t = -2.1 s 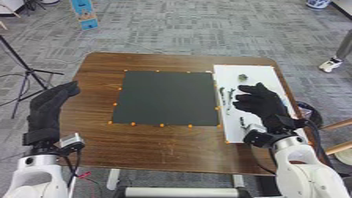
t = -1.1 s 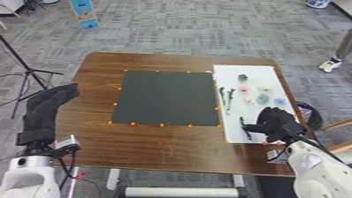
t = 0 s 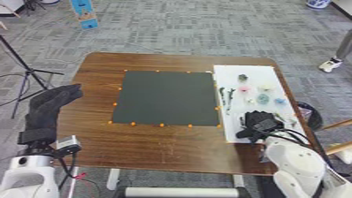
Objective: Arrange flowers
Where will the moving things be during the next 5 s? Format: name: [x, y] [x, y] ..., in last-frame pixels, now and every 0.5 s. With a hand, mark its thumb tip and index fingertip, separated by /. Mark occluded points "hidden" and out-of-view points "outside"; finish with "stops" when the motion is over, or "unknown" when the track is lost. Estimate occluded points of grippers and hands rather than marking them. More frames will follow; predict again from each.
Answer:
single dark green sprig: [245, 128] [248, 126] [250, 124] [221, 112] [184, 97] [151, 98] [138, 105] [141, 110] [142, 113] stops
left black-gloved robot hand: [82, 93]/[80, 85] [80, 94]/[78, 85] [78, 95]/[76, 86] [62, 97]/[58, 88] [41, 100]/[36, 90] [55, 102]/[51, 93] [71, 104]/[68, 95] [80, 106]/[78, 97] [80, 108]/[78, 101] [79, 110]/[77, 102] [76, 111]/[74, 103]
right black-gloved robot hand: [237, 135]/[244, 122] [242, 132]/[248, 122] [247, 128]/[252, 121] [218, 116]/[222, 109] [180, 102]/[185, 94] [150, 103]/[151, 94] [137, 108]/[138, 100] [139, 109]/[141, 103] [140, 108]/[142, 104] [138, 107]/[143, 107] [134, 107]/[143, 110]

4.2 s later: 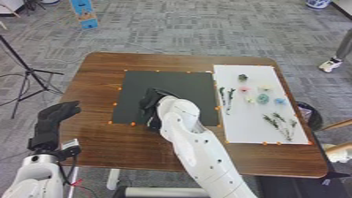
left black-gloved robot hand: [80, 109]/[79, 102] [78, 111]/[76, 103] [75, 112]/[73, 104] [73, 113]/[71, 105] [73, 111]/[71, 103] [74, 109]/[72, 102] [75, 108]/[73, 100] [75, 108]/[74, 101] [75, 109]/[73, 101] [76, 108]/[74, 100] [77, 107]/[76, 99]
right black-gloved robot hand: [140, 107]/[143, 105] [136, 107]/[143, 108] [132, 107]/[143, 111] [131, 107]/[143, 114] [132, 110]/[144, 118] [124, 111]/[138, 120] [121, 110]/[136, 116] [124, 109]/[138, 113] [127, 111]/[140, 111] [129, 116]/[139, 109] [127, 117]/[137, 108]

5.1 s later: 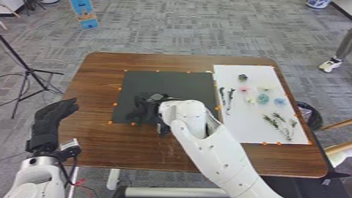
three-branched light green sprig: [281, 126] hidden hidden [281, 126] [281, 126] [281, 126] [282, 126] [282, 126] [283, 107] [242, 96] [200, 94]
left black-gloved robot hand: [78, 107]/[76, 98] [68, 102]/[66, 94] [60, 99]/[58, 91] [60, 100]/[58, 92] [59, 102]/[57, 94] [62, 104]/[60, 95] [63, 105]/[62, 97] [65, 106]/[63, 98] [64, 107]/[62, 98] [62, 105]/[60, 97] [62, 104]/[60, 96]
right black-gloved robot hand: [126, 117]/[136, 108] [154, 96]/[163, 87] [190, 77]/[200, 69] [249, 78]/[264, 73] [271, 106]/[288, 101] [276, 120]/[293, 114] [277, 125]/[288, 118] [280, 124]/[286, 118] [283, 105]/[289, 100] [244, 93]/[249, 87] [201, 92]/[204, 85]

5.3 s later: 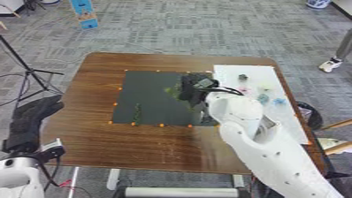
three-branched light green sprig: [181, 97] [169, 101] [166, 86] [165, 95] [164, 103] [162, 111] stops
left black-gloved robot hand: [63, 105]/[61, 96] [67, 102]/[65, 93] [69, 103]/[67, 95] [70, 103]/[68, 94] [71, 102]/[69, 93] [73, 102]/[70, 93] [72, 102]/[70, 94] [71, 103]/[70, 94] [66, 101]/[64, 93] [62, 99]/[60, 90] [62, 97]/[60, 89]
right black-gloved robot hand: [179, 97]/[182, 90] [166, 102]/[169, 94] [166, 93]/[169, 84] [163, 98]/[166, 90] [161, 102]/[164, 96] [158, 107]/[161, 102] [161, 104]/[165, 100] [161, 99]/[167, 95] [179, 78]/[192, 72] [204, 77]/[219, 71] [222, 91]/[235, 86]

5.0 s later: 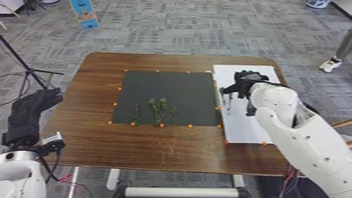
forked dark green sprig: [227, 100] [227, 100] [230, 100] [230, 97] [222, 95] [212, 94] [200, 95] [189, 107] [187, 112] stops
left black-gloved robot hand: [62, 97]/[60, 89] [65, 100]/[62, 91] [65, 101]/[63, 92] [65, 102]/[63, 92] [66, 102]/[64, 93] [67, 103]/[64, 94] [67, 103]/[65, 94] [69, 103]/[67, 94] [70, 104]/[67, 95] [71, 104]/[69, 95] [73, 104]/[71, 96]
right black-gloved robot hand: [222, 91]/[235, 86] [219, 99]/[229, 93] [227, 103]/[228, 97] [226, 96]/[229, 90] [216, 92]/[220, 86] [205, 89]/[209, 83] [192, 89]/[196, 82] [185, 101]/[189, 95] [188, 104]/[193, 100] [187, 104]/[189, 100] [184, 106]/[180, 102]

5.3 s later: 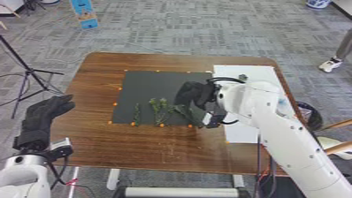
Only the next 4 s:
left black-gloved robot hand: [74, 105]/[72, 96] [75, 104]/[73, 95] [75, 103]/[74, 95] [77, 104]/[75, 95] [78, 104]/[77, 96] stops
right black-gloved robot hand: [183, 107]/[175, 103] [184, 111]/[176, 107] [186, 114]/[177, 111] [190, 109]/[182, 105] [195, 103]/[187, 99] [199, 110]/[191, 104] [203, 119]/[196, 113] [198, 109]/[191, 104] [191, 96]/[183, 91]

